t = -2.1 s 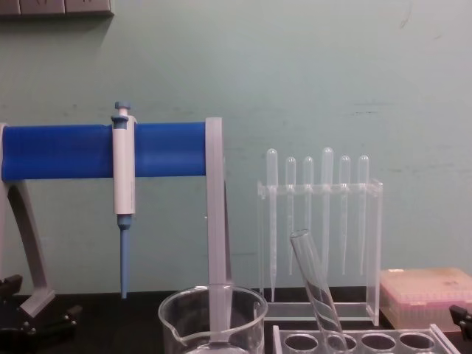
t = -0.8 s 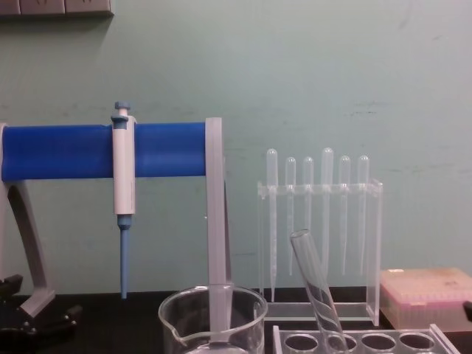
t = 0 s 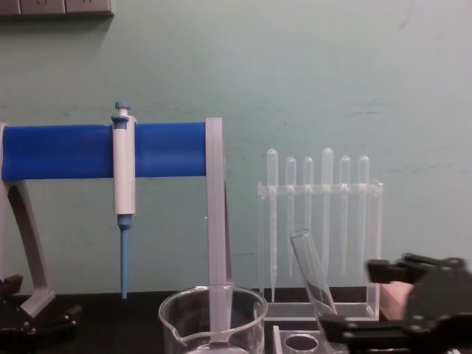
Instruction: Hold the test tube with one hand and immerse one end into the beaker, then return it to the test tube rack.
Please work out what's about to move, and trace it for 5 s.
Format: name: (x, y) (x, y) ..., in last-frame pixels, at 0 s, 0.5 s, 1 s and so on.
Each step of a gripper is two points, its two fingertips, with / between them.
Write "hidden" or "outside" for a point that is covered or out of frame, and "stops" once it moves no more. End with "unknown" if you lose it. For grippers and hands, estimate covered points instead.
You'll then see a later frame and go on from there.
glass test tube: (328, 319) (328, 319) (328, 319) (341, 272) (348, 238) (348, 225) stops
robot's right gripper: (331, 328)/(373, 272) (281, 310)/(323, 263) (287, 304)/(311, 278) (306, 268)/(317, 258) (324, 172)/(337, 168) (325, 176)/(338, 171) stops

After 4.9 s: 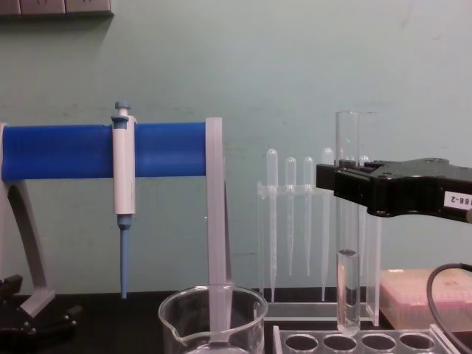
glass test tube: (348, 223) (348, 223) (348, 223) (290, 206) (221, 241) (219, 305) (219, 311) stops
robot's right gripper: (325, 178)/(338, 173) (325, 178)/(338, 173) (325, 178)/(338, 173) (268, 136)/(282, 133) (192, 195)/(206, 190) (198, 275)/(211, 268) stops

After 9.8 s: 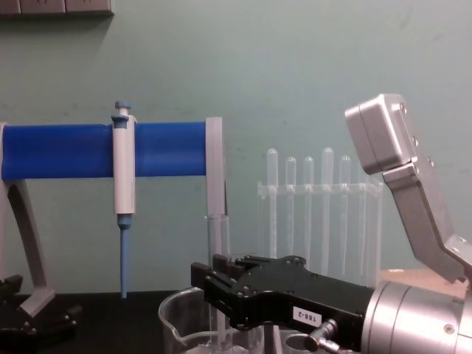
glass test tube: (220, 314) (220, 314) (220, 314) (220, 314) (220, 314) (220, 314) (220, 314) (220, 314) (220, 314) (214, 297) (233, 190)
robot's right gripper: (199, 274)/(212, 267) (199, 274)/(212, 267) (199, 274)/(213, 267) (199, 274)/(212, 267) (199, 274)/(212, 267) (199, 274)/(212, 267) (199, 274)/(213, 267) (199, 274)/(212, 267) (199, 274)/(213, 267) (199, 274)/(212, 266) (192, 135)/(207, 131)

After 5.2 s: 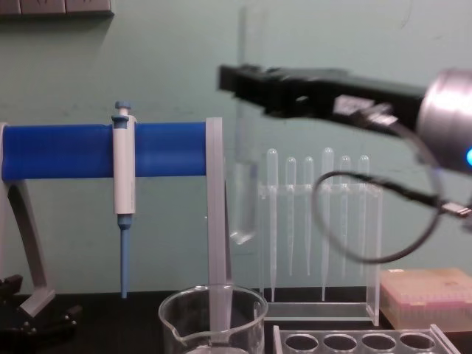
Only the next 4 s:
glass test tube: (247, 125) (328, 184) (342, 246) (340, 275) (336, 307) (330, 314) (328, 318) stops
robot's right gripper: (229, 79)/(244, 76) (316, 153)/(330, 149) (316, 205)/(329, 199) (316, 232)/(328, 226) (309, 274)/(322, 265) (292, 301)/(315, 280) (364, 310)/(412, 265) outside outside

